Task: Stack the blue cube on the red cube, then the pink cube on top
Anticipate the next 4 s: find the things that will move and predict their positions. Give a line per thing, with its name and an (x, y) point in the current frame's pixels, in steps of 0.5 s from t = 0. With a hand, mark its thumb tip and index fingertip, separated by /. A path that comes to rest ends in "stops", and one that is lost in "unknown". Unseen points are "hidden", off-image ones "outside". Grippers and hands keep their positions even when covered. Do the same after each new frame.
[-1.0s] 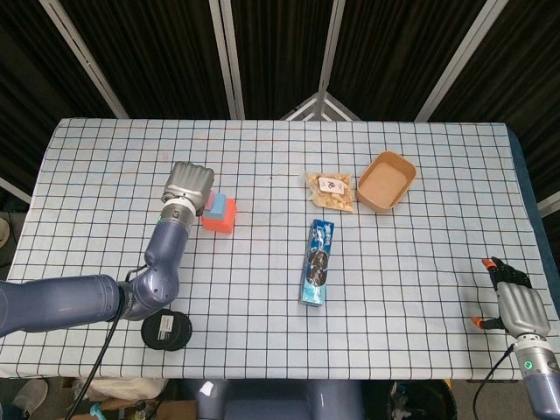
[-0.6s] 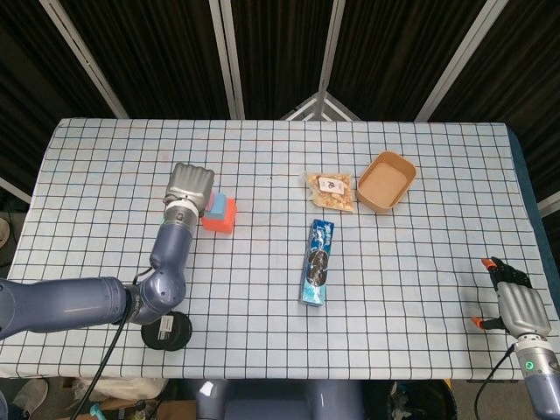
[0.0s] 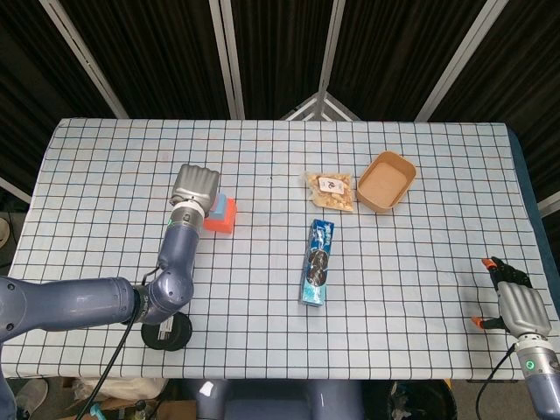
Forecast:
left robot hand: (206, 209)/(211, 189) (205, 207)/(210, 187) (205, 208)/(210, 188) (207, 209)/(214, 188) (207, 209)/(213, 188) (207, 211)/(214, 186) (191, 211)/(201, 183) (163, 225)/(176, 190) (111, 261)/(118, 218)
right robot hand: (473, 318)/(483, 260) (471, 318)/(481, 260) (471, 318)/(481, 260) (473, 318)/(483, 260) (473, 318)/(483, 260) (473, 318)/(483, 260) (470, 318)/(481, 260) (470, 317)/(481, 257) (469, 307)/(479, 248)

